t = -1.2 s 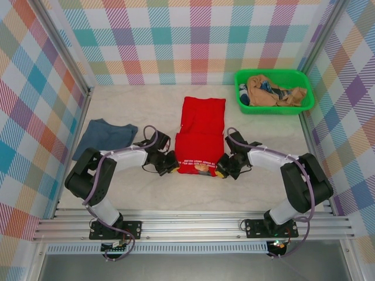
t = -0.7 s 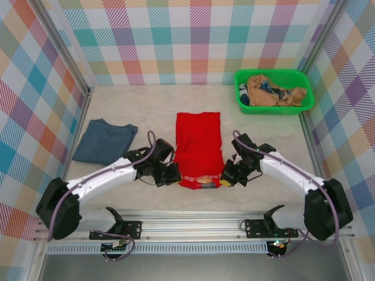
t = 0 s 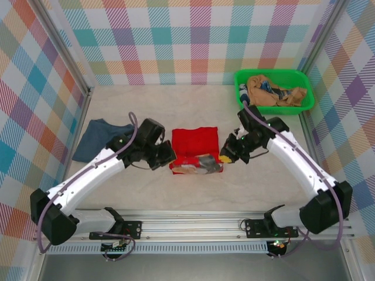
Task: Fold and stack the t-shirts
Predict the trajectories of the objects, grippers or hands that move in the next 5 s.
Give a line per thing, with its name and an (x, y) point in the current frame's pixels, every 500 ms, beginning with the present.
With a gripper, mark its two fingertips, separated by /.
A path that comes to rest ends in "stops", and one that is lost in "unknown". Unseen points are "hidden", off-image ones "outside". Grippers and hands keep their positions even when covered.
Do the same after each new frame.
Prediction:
red t-shirt with teddy bear print: (196, 151) (194, 145) (194, 143) (194, 142) (195, 142) (196, 142) (200, 143) (203, 144) (182, 146) (152, 145) (130, 141)
robot's left gripper: (174, 159)/(174, 159) (174, 129)/(174, 129) (167, 122)/(177, 114) (161, 142)/(170, 135) (163, 143)/(173, 136) (168, 140)/(177, 134) (178, 138)/(183, 135) (191, 140)/(191, 139) (169, 134)/(169, 134) (141, 130)/(141, 130) (126, 123)/(126, 123)
robot's right gripper: (221, 159)/(221, 159) (211, 126)/(211, 126) (217, 122)/(225, 128) (216, 139)/(225, 146) (217, 144)/(217, 144) (218, 142)/(218, 142) (217, 142)/(217, 142) (217, 142)/(217, 142) (219, 139)/(228, 145) (219, 142)/(227, 148) (219, 145)/(227, 150)

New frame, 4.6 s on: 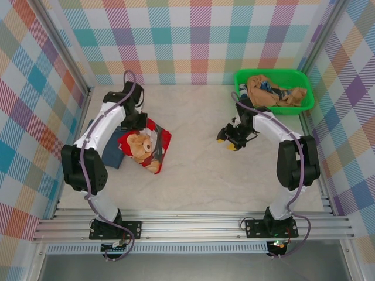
red t-shirt with teddy bear print: (146, 145) (127, 140) (116, 140) (110, 139) (107, 138) (105, 137) (106, 137) (106, 138) (106, 135) stops
robot's left gripper: (138, 128)/(138, 128) (123, 123)/(123, 123) (105, 122)/(106, 122) (97, 126)/(97, 126) (90, 120)/(94, 120) (83, 119)/(96, 116) (101, 149)/(108, 142) (100, 150)/(108, 142) (99, 140)/(107, 133) (89, 129)/(104, 115) (87, 158)/(100, 139)
robot's right gripper: (219, 142)/(227, 148) (219, 145)/(227, 150) (219, 147)/(227, 152) (218, 150)/(227, 155) (219, 151)/(228, 156) (219, 151)/(227, 155) (217, 150)/(225, 156) (217, 148)/(225, 153) (219, 151)/(227, 156) (222, 142)/(240, 152) (247, 130)/(267, 139)

